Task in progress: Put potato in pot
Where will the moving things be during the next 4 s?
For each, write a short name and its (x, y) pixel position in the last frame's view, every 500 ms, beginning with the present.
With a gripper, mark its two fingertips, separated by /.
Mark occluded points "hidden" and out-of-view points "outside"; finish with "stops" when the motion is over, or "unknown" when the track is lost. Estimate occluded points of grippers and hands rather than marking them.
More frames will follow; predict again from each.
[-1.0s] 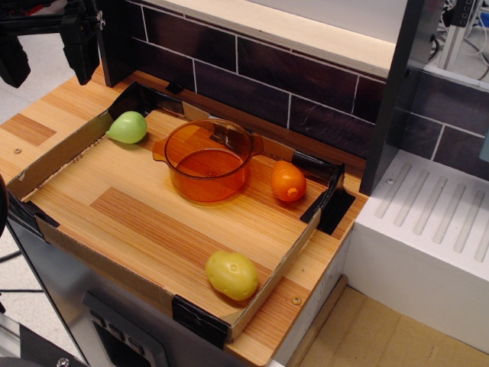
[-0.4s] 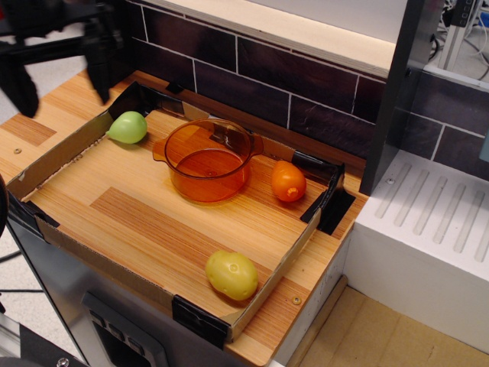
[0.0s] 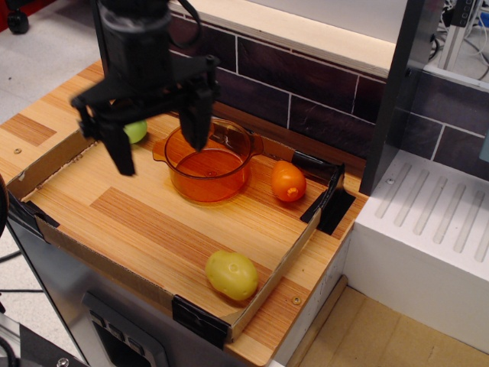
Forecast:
yellow potato: (231, 274) (231, 274) (231, 274) (232, 274) (232, 274) (210, 177) (194, 97) (200, 124) (206, 151)
black robot gripper: (128, 174)/(199, 148) (175, 239)/(234, 204) (206, 278)/(258, 239) (219, 300)/(264, 262) (228, 312)/(265, 279) (208, 213)/(241, 185) (194, 129)/(223, 105) (188, 130)/(221, 102) (182, 130)/(219, 99)

